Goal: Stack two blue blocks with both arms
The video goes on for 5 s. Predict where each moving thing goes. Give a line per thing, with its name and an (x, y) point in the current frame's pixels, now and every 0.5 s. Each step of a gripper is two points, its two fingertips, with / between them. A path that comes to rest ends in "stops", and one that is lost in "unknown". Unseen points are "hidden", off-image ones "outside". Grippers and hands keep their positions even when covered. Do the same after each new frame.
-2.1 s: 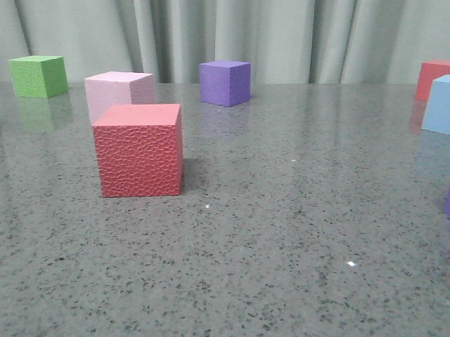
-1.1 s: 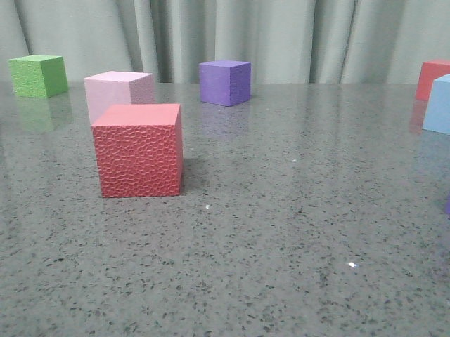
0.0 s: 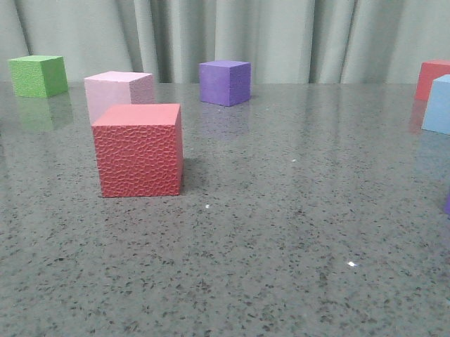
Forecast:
light blue block: (449, 105) (449, 105) (449, 105) (449, 105) (449, 105) (449, 105) (449, 105) (449, 105) (449, 102) (440, 88) (389, 89)
robot's right gripper: outside outside outside outside outside outside (445, 66)/outside (438, 87)/outside (441, 88)/outside (446, 53)/outside (363, 25)/(410, 32)

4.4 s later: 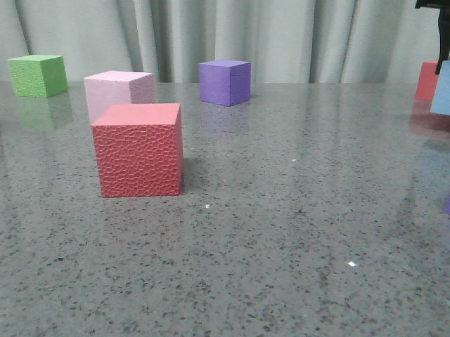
light blue block: (449, 88) (399, 89) (348, 91) (297, 92) (297, 97) (296, 102) (295, 107) stops
robot's right gripper: (447, 68)/outside (383, 26)/(431, 33) (301, 44)/(343, 53) (272, 74)/(313, 80) (270, 87)/(310, 92) (267, 86)/(315, 91) (301, 18)/(353, 19) outside outside outside outside

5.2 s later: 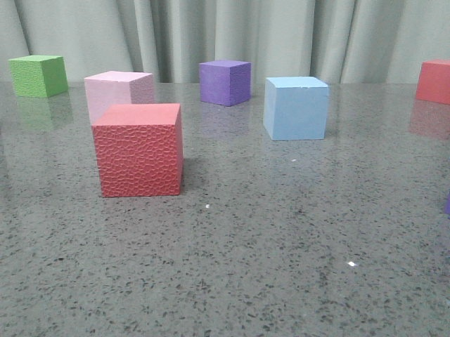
light blue block: hidden hidden hidden hidden hidden hidden hidden (98, 0) (189, 3) (265, 11) (275, 12)

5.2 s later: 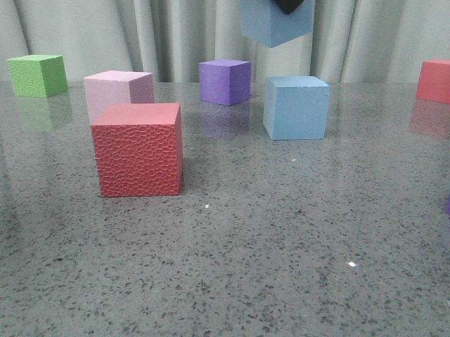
light blue block: (277, 13) (291, 22) (300, 31) (299, 39) (294, 42) (295, 41) (297, 41) (296, 43) (296, 45) (297, 53) (297, 55)
robot's left gripper: outside outside outside/(291, 1) (279, 5)/(290, 15) (274, 5)/(284, 17) (280, 4)/(289, 15) (280, 4)/(288, 15) (279, 7)/(287, 18) (279, 9)/(288, 22) (280, 3)/(292, 20) outside

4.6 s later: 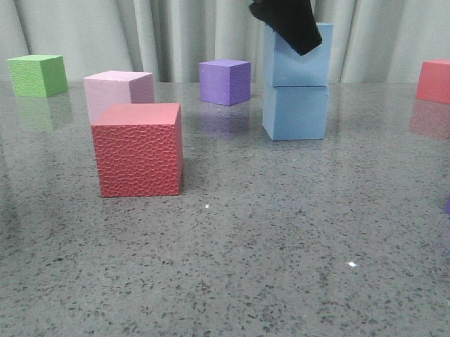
robot's left gripper: (280, 2)/(293, 19) outside outside outside outside outside outside outside outside outside outside

